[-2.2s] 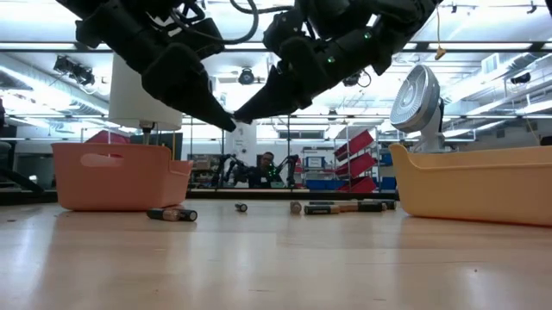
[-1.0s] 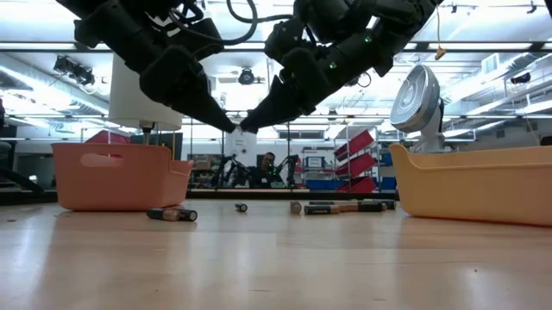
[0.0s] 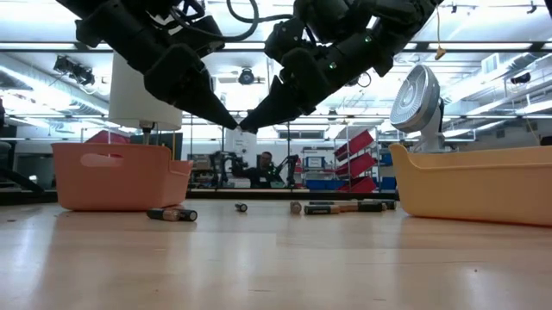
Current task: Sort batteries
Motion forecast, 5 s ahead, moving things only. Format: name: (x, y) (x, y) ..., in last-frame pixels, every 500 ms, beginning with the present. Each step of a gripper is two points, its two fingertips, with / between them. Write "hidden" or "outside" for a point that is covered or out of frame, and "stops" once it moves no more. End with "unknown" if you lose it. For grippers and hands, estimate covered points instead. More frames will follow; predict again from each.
small silver battery: (239, 127) (239, 128) (240, 128) (190, 124) (140, 120) (130, 130) (130, 143) hidden hidden hidden hidden
robot's left gripper: (235, 127)/(234, 127) (234, 127)/(234, 127) (232, 126)/(232, 126) (173, 110)/(172, 110) (122, 109)/(121, 110) (125, 134)/(124, 134) (126, 141)/(125, 141) (127, 143)/(127, 143) (126, 143)/(127, 143) (125, 143)/(126, 144) (127, 158)/(128, 158)
robot's right gripper: (243, 124)/(243, 125) (244, 125)/(244, 125) (254, 122)/(254, 125) (295, 114)/(293, 116) (314, 142)/(311, 141) (310, 146)/(307, 146) (311, 147)/(307, 146) (310, 147)/(307, 146) (308, 144)/(305, 144) stops

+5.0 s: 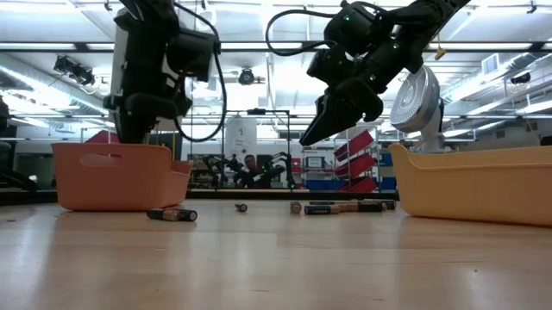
yellow plastic bin: (481, 184) (481, 184) (481, 184) (481, 184) (481, 184) (481, 184) (481, 184) (481, 184) (492, 184) stops
robot's left gripper: (127, 158)/(128, 158) (129, 163)/(130, 164) (129, 162)/(132, 165) (147, 151)/(150, 153) (190, 116)/(192, 119) (229, 93)/(231, 96) (240, 54)/(242, 55) (219, 57)/(220, 57) (214, 56)/(216, 54) stops
robot's right gripper: (304, 142)/(302, 142) (304, 142)/(302, 141) (304, 142)/(302, 142) (305, 144)/(304, 143) (313, 141)/(310, 140) (319, 156)/(315, 154) (301, 164)/(296, 161) (307, 178)/(300, 175) (330, 187)/(321, 183) stops

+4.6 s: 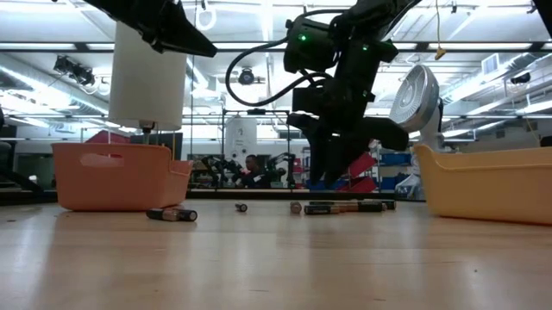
small silver battery: (328, 203) (328, 203) (328, 203) (328, 203) (327, 203) (323, 203) (323, 203) (322, 203) (315, 188) (281, 116) (251, 24)
robot's right gripper: (326, 186)/(316, 182) (329, 189)/(319, 185) (330, 197)/(316, 191) (332, 202)/(317, 196) (324, 205)/(312, 199) (319, 202)/(313, 200) (322, 220)/(314, 216) (318, 217)/(317, 216) (307, 187)/(307, 187) (273, 99)/(273, 99) outside

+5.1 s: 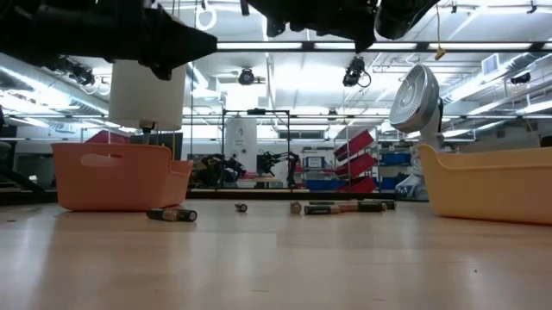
small silver battery: (245, 6) hidden hidden hidden hidden hidden (249, 3) (241, 19) (217, 56) (174, 92) (134, 124)
robot's left gripper: (216, 49)/(216, 43) (228, 26)/(228, 17) (245, 8)/outside (243, 4)/outside (244, 3)/outside (244, 1)/outside (245, 3)/(245, 0) (245, 18)/(246, 15) (227, 69)/(228, 66) (186, 105)/(188, 104) (126, 136)/(127, 135)
robot's right gripper: outside outside outside outside outside outside outside (265, 11)/(264, 14) (290, 19)/(289, 22) stops

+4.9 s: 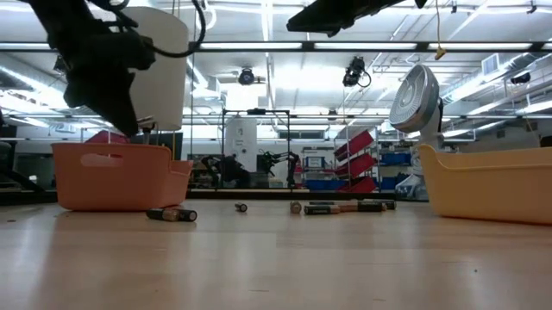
small silver battery: (141, 121) (107, 136) (97, 140) (97, 140) hidden hidden hidden hidden hidden hidden hidden
robot's left gripper: (133, 134)/(134, 133) (95, 145)/(96, 144) (85, 148)/(86, 147) (89, 147)/(90, 146) (92, 147)/(93, 146) stops

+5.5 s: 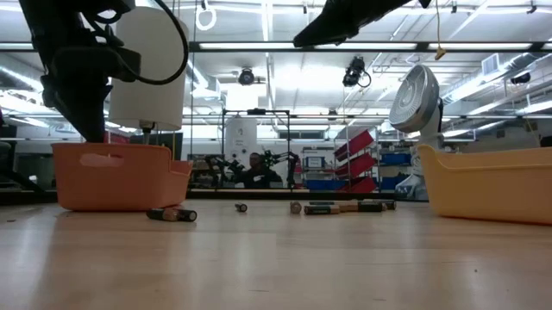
black and copper battery: (322, 209) (322, 209) (322, 209) (322, 209) (322, 210) (323, 210) (338, 211) (381, 212) (410, 211) (424, 211) (424, 211)
black and copper battery: (341, 208) (341, 208) (341, 208) (341, 208) (338, 208) (334, 208) (325, 208) (319, 206) (324, 178) (346, 132) (396, 94)
black and copper battery: hidden hidden hidden hidden hidden hidden (332, 211) (348, 210) (368, 211) (384, 212) (384, 212)
robot's left gripper: (98, 146)/(100, 145) (148, 127)/(148, 125) (182, 99)/(183, 100) (180, 101)/(181, 102) stops
robot's right gripper: (295, 40)/(295, 42) (306, 63)/(306, 64) (307, 132)/(306, 132) (335, 186)/(332, 184) (338, 194)/(334, 191) (342, 213)/(337, 207) (340, 212)/(335, 208) (331, 208)/(329, 207) (329, 192)/(328, 191) (363, 133)/(363, 133) (429, 98)/(429, 99)

